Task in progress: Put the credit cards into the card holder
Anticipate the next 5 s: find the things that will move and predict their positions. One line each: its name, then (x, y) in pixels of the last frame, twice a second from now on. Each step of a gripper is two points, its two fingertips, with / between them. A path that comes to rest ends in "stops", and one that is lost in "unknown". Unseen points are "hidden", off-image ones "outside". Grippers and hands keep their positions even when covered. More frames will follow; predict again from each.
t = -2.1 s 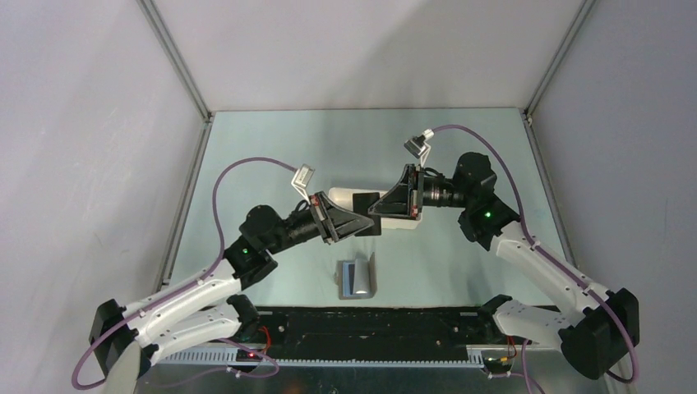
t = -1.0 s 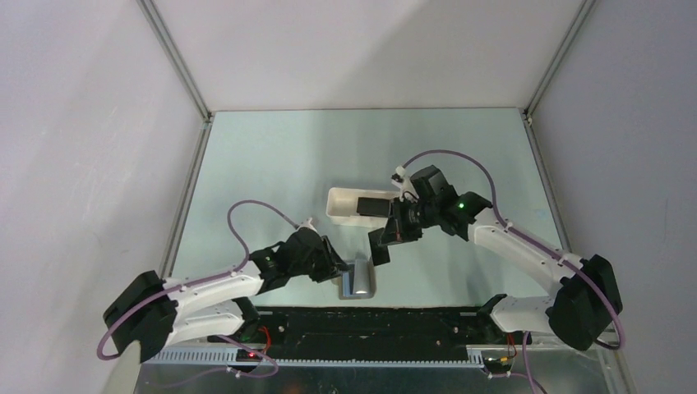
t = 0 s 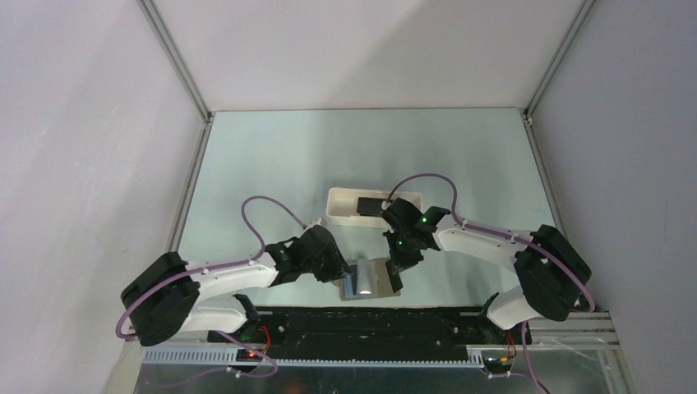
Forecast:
black credit card: (394, 275) (393, 275) (400, 265) (411, 256) (415, 256) (405, 271) (399, 282) (395, 280) (390, 276) (389, 282) (398, 279)
grey card holder with blue sleeves: (369, 279) (369, 279) (376, 281) (382, 282) stops
robot's left gripper: (346, 274)/(352, 271) (355, 273)/(364, 269) (372, 268)/(380, 264) (388, 271)/(397, 267) (397, 279)/(407, 274) (393, 279)/(399, 276) (376, 277)/(378, 276) (372, 276)/(372, 276) stops
robot's right gripper: (395, 271)/(395, 271) (393, 271)/(393, 271) (398, 264)/(398, 264) (413, 250)/(413, 250) (417, 254)/(417, 254) (405, 266)/(405, 266) (402, 278)/(402, 278) (396, 276)/(396, 276) (389, 272)/(389, 272) (389, 277)/(389, 277) (400, 276)/(400, 276)

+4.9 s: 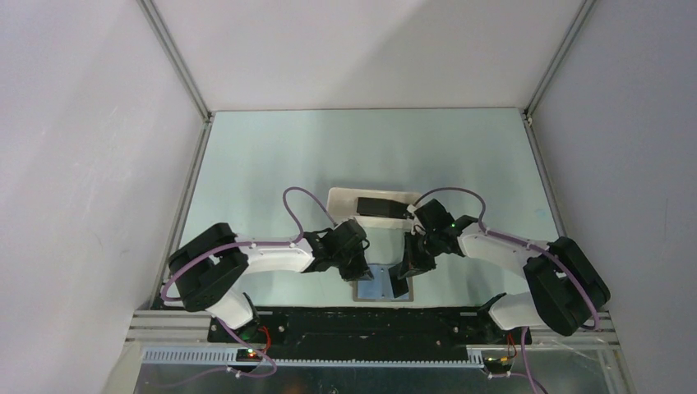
black credit card: (399, 280) (393, 277) (390, 281) (388, 284) (387, 285) (388, 285) (390, 284) (388, 283) (386, 282) (384, 279) (381, 277)
robot's left gripper: (372, 276)/(372, 276) (372, 276)/(372, 276) (372, 276)/(372, 276) (372, 276)/(372, 276) (355, 276)/(357, 275) stops
robot's right gripper: (400, 276)/(400, 276) (393, 273)/(393, 273) (390, 275)/(390, 275) (389, 281)/(389, 281) (389, 281)/(389, 281) (391, 280)/(391, 280) (390, 280)/(390, 280) (388, 280)/(388, 280) (386, 277)/(386, 277) (384, 275)/(384, 275) (381, 274)/(381, 274)

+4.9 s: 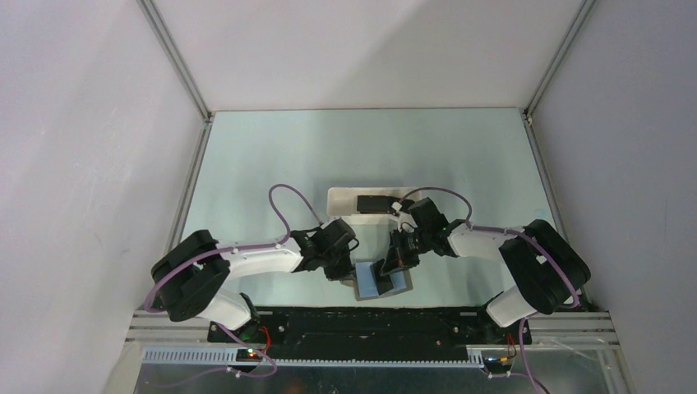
robot's right gripper: (381, 273)/(381, 273) (381, 273)/(381, 273) (381, 269)/(381, 269) (377, 271)/(378, 271) (367, 269)/(386, 271) (357, 272)/(378, 277) (353, 273)/(373, 280) (352, 275)/(375, 281) (362, 280)/(386, 281) stops

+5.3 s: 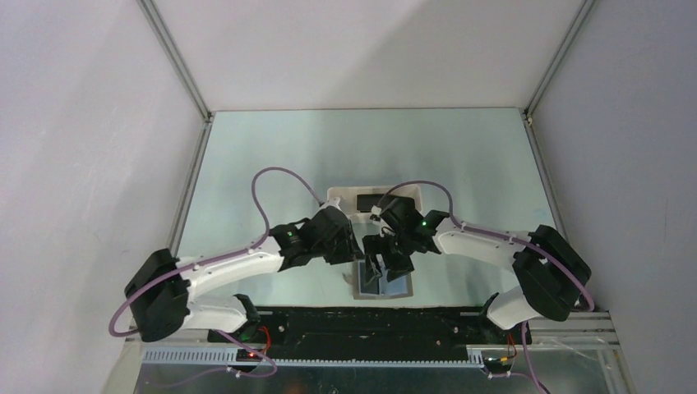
black credit card: (369, 279) (369, 279) (369, 279) (370, 284) (371, 289) (381, 281) (380, 276) (379, 273) (380, 279) (381, 285) (381, 288)
grey card holder with blue sleeves: (382, 280) (382, 279) (383, 280) (379, 280) (374, 280) (378, 270) (377, 267) (377, 264) (379, 268) stops
robot's left gripper: (355, 256)/(362, 255) (365, 248)/(375, 247) (367, 257)/(374, 256) (365, 263)/(365, 263) (355, 276)/(355, 276) (344, 267)/(355, 264) (336, 258)/(357, 255) (340, 246)/(363, 246) (346, 244)/(368, 243) (362, 247)/(362, 247) (354, 260)/(354, 260)
robot's right gripper: (365, 283)/(386, 280) (384, 292)/(392, 291) (393, 296)/(396, 296) (393, 295)/(396, 295) (388, 275)/(391, 274) (380, 252)/(386, 251) (377, 255)/(383, 253) (376, 255)/(382, 253) (374, 258)/(380, 258) (375, 272)/(382, 271) (384, 279)/(391, 279)

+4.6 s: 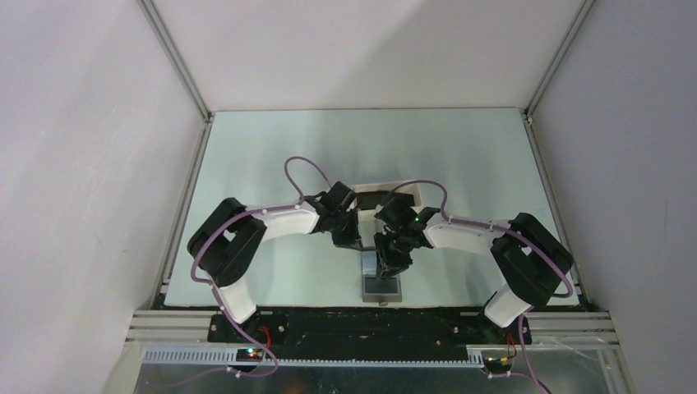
black credit card: (381, 286) (381, 288) (386, 284) (391, 278) (391, 276) (391, 276) hidden hidden hidden hidden hidden
robot's left gripper: (362, 248)/(362, 248) (352, 262)/(352, 262) (367, 275)/(367, 275) (381, 278)/(381, 277) (366, 242)/(375, 239) (346, 207)/(356, 202) (350, 190)/(358, 185) (348, 200)/(357, 195) (350, 196)/(358, 193) (356, 197)/(358, 196) (360, 193)/(360, 193)
robot's right gripper: (378, 276)/(384, 276) (386, 277)/(393, 277) (386, 269)/(393, 269) (374, 266)/(386, 264) (375, 242)/(393, 239) (382, 215)/(401, 216) (381, 183)/(401, 185) (384, 191)/(400, 193) (383, 188)/(396, 190) (379, 191)/(390, 192) (375, 188)/(384, 191)

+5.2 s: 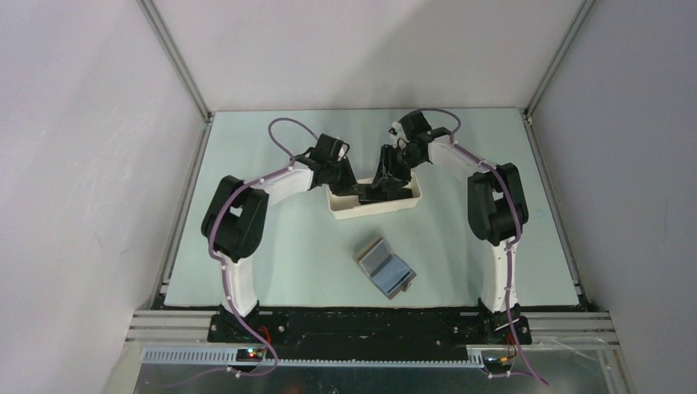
robot's left gripper: (360, 192)/(361, 192) (360, 189)/(360, 189) (355, 192)/(359, 190) (355, 195)/(357, 194) (356, 195)/(357, 195) (350, 193)/(362, 190) (345, 194)/(355, 191) (350, 201)/(350, 201) (352, 198)/(352, 198) (349, 199)/(354, 198) (350, 189)/(357, 187)
robot's right gripper: (374, 186)/(383, 189) (381, 184)/(390, 188) (382, 188)/(391, 191) (379, 190)/(386, 192) (380, 187)/(387, 189) (381, 181)/(388, 183) (382, 184)/(389, 186) (377, 190)/(381, 191) (377, 188)/(377, 188) (383, 181)/(383, 181) (389, 190)/(400, 191)

